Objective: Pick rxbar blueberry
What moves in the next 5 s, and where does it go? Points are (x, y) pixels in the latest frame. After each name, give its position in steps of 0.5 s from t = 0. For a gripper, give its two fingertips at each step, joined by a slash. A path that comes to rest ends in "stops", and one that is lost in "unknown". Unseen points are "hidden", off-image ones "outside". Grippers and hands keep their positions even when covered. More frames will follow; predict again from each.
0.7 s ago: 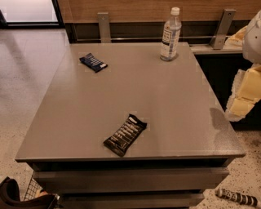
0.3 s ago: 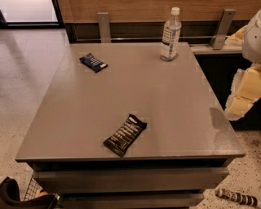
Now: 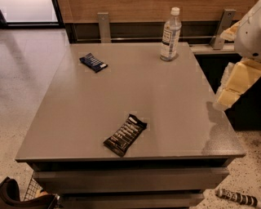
robot gripper: (217, 107)/(221, 36) (175, 87)/(194, 30) (147, 70)/(176, 20) (131, 57)/(166, 10) (124, 48)/(165, 3) (121, 48)/(161, 6) (112, 51)/(148, 16) (100, 59)/(133, 30) (90, 67)/(121, 41) (83, 71)/(113, 47) (81, 69)/(106, 52)

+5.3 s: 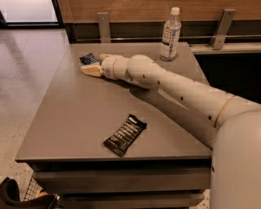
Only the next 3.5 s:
blue rxbar blueberry bar: (93, 63) (93, 62) (93, 62) (94, 61) (98, 60) (102, 50) (106, 38) (108, 29)
robot gripper: (82, 68)/(100, 56) (85, 65)/(97, 57) (86, 64)/(96, 58) (87, 64)/(97, 57) (91, 63)/(101, 56) (96, 55)/(106, 46) (102, 43)/(111, 32) (104, 36)/(113, 22)

